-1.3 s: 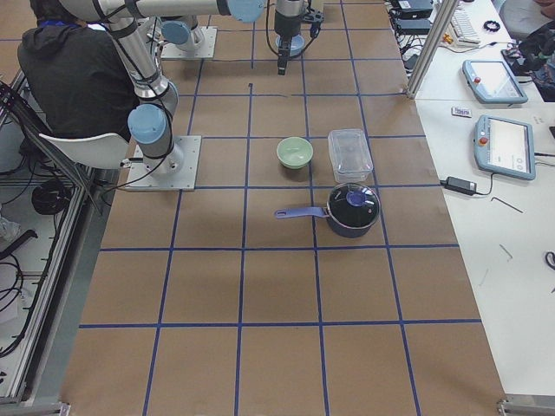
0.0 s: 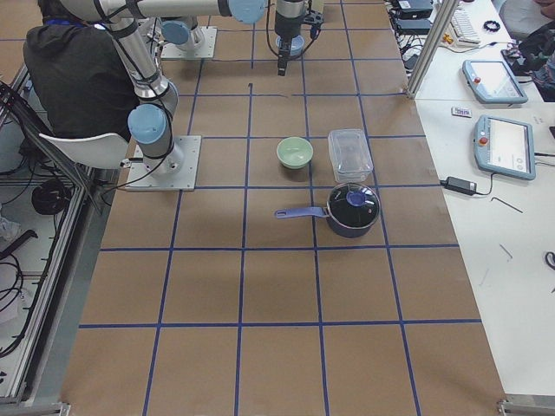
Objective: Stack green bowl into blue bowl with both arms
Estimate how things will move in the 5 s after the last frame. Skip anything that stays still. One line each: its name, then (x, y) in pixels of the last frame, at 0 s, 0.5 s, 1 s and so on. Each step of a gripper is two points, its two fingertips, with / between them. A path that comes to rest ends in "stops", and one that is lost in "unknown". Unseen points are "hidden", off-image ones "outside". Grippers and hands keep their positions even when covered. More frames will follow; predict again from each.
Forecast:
blue bowl: (290, 45) (290, 45) (290, 45) (290, 45) (290, 45) (290, 45) (290, 45) (290, 45) (290, 45) (290, 45) (295, 56)
left gripper: (282, 75)/(282, 71) (282, 76)/(282, 72) (283, 77)/(283, 72) (284, 77)/(284, 73) (283, 77)/(283, 72) (283, 76)/(283, 72) (282, 77)/(282, 73) (283, 83)/(283, 79) (293, 114)/(294, 109) (303, 145)/(305, 140) (302, 157)/(304, 151)

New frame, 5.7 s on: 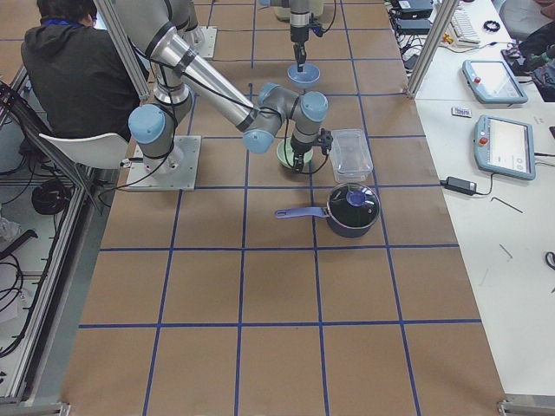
green bowl: (295, 153) (295, 153) (298, 146) (303, 135) (309, 124) (314, 102) (318, 84) (316, 85) stops
blue bowl: (304, 75) (310, 83) hidden hidden hidden hidden (313, 89) stops
left gripper: (297, 171)/(299, 164) (294, 170)/(296, 165) (296, 163)/(298, 159) (302, 152)/(303, 149) (307, 142)/(309, 138) (311, 116)/(313, 113) (313, 94)/(314, 91) (312, 94)/(313, 91) (310, 94)/(312, 92) (310, 93)/(312, 89) (310, 92)/(311, 87)

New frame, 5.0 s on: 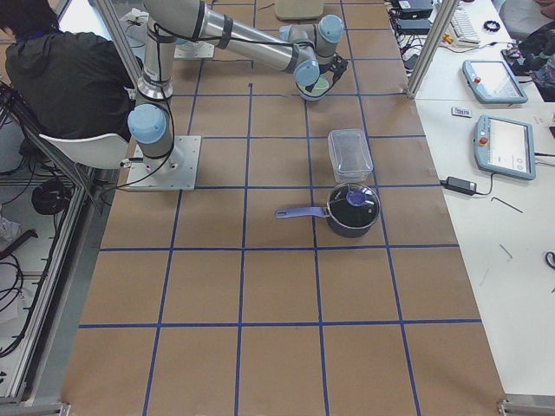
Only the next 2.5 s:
left gripper: (310, 92)/(311, 87) (311, 88)/(312, 84) (310, 85)/(310, 81) (304, 82)/(304, 78) (297, 79)/(298, 75) (294, 77)/(295, 73)

